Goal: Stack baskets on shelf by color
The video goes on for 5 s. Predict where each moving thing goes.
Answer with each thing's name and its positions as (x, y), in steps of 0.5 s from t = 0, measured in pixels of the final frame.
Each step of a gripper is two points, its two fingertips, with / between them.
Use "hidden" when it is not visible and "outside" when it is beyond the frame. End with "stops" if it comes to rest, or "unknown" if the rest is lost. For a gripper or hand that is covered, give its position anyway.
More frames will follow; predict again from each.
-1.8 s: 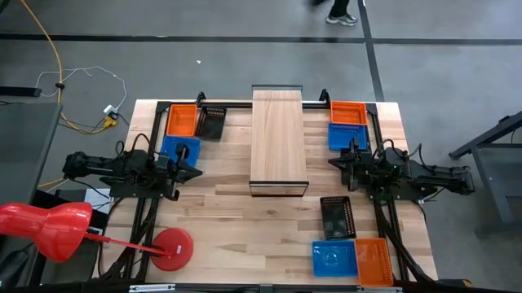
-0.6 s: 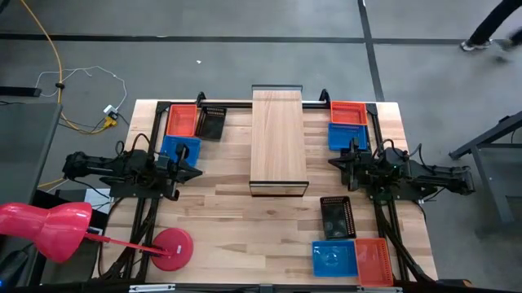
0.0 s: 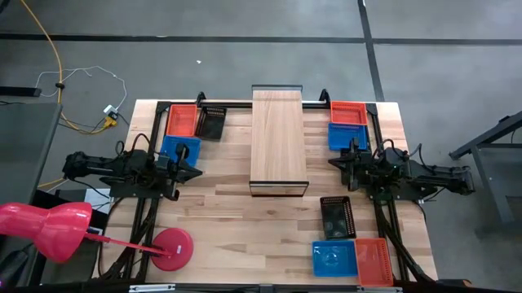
robot's right gripper: (328, 161)/(328, 161) (328, 161)/(328, 161) (328, 161)/(328, 161) (328, 161)/(328, 161) (328, 161)/(328, 161) (329, 159)/(329, 159) (334, 128)/(335, 126) (340, 137)/(349, 135) (356, 135)/(366, 136) (359, 136)/(368, 136) (364, 137)/(365, 137)

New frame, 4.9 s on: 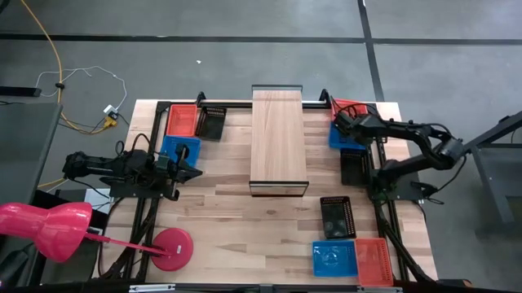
blue plastic basket: (348, 135) (346, 137) (327, 115) (288, 105) (278, 107) (279, 109) (279, 107) (279, 107) (279, 107) (280, 104) (281, 102)
robot's right gripper: (363, 137)/(364, 137) (366, 135)/(367, 135) (348, 103)/(348, 103) (301, 102)/(301, 102) (294, 105)/(294, 105) (295, 104)/(297, 104) (294, 92)/(300, 93) (282, 125)/(284, 123) (270, 127)/(270, 127) (262, 122)/(262, 122) (261, 112)/(261, 112)

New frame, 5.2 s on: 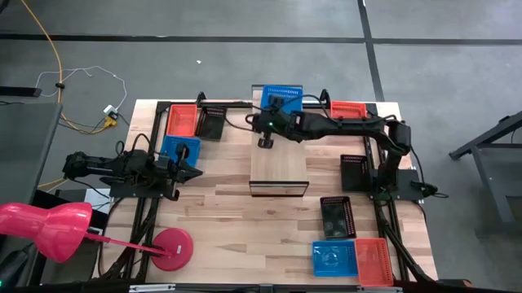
robot's left gripper: (202, 174)/(202, 174) (202, 174)/(202, 174) (202, 174)/(202, 174) (202, 174)/(202, 174) (202, 174)/(202, 174) (202, 174)/(202, 174) (202, 174)/(202, 174) (202, 174)/(202, 174) (201, 167)/(201, 167) (205, 149)/(206, 153) (195, 123)/(205, 130)
robot's right gripper: (258, 117)/(258, 117) (292, 125)/(292, 125) (297, 118)/(297, 118) (296, 116)/(296, 116) (296, 108)/(296, 108) (306, 138)/(306, 138) (319, 166)/(319, 166) (319, 159)/(319, 159) (318, 153)/(318, 153) (318, 148)/(318, 148) (318, 146)/(318, 146)

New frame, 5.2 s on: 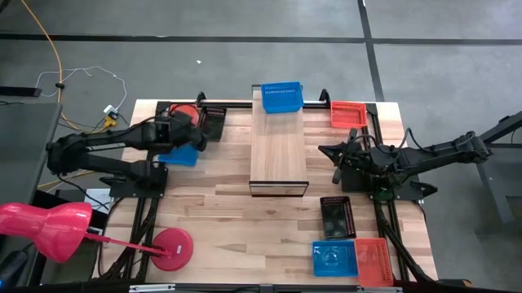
blue plastic basket: (179, 151) (179, 151) (179, 151) (180, 151) (181, 150) (190, 141) (218, 112) (240, 105) (263, 98) (280, 92) (275, 92)
robot's left gripper: (184, 125)/(195, 130) (164, 136)/(176, 139) (161, 147)/(173, 149) (159, 151)/(169, 151) (162, 156)/(162, 156) (168, 147)/(168, 147) (212, 110)/(212, 110) (273, 98)/(273, 98) (274, 93)/(274, 93) (264, 98)/(264, 98) (253, 96)/(253, 96)

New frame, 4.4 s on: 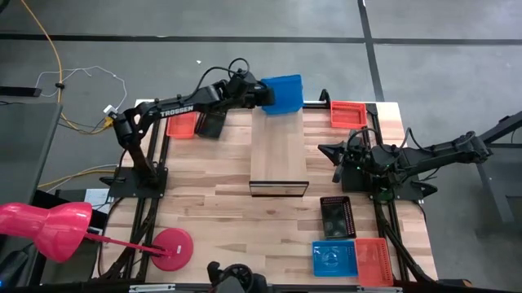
blue plastic basket: (281, 92) (276, 92) (271, 93) (275, 98) stops
robot's left gripper: (265, 97)/(265, 97) (256, 96)/(256, 96) (253, 97)/(253, 97) (255, 99)/(257, 99) (247, 87)/(253, 88) (246, 123)/(246, 124) (229, 154)/(229, 154) (227, 158)/(227, 158) (225, 153)/(225, 153) (225, 149)/(225, 149) (225, 148)/(225, 148)
robot's right gripper: (318, 146)/(318, 146) (318, 146)/(318, 146) (318, 146)/(318, 146) (318, 146)/(318, 146) (318, 146)/(318, 146) (318, 146)/(318, 146) (318, 146)/(318, 146) (314, 157)/(316, 146) (309, 188)/(314, 179) (320, 236)/(330, 234) (319, 249)/(332, 246)

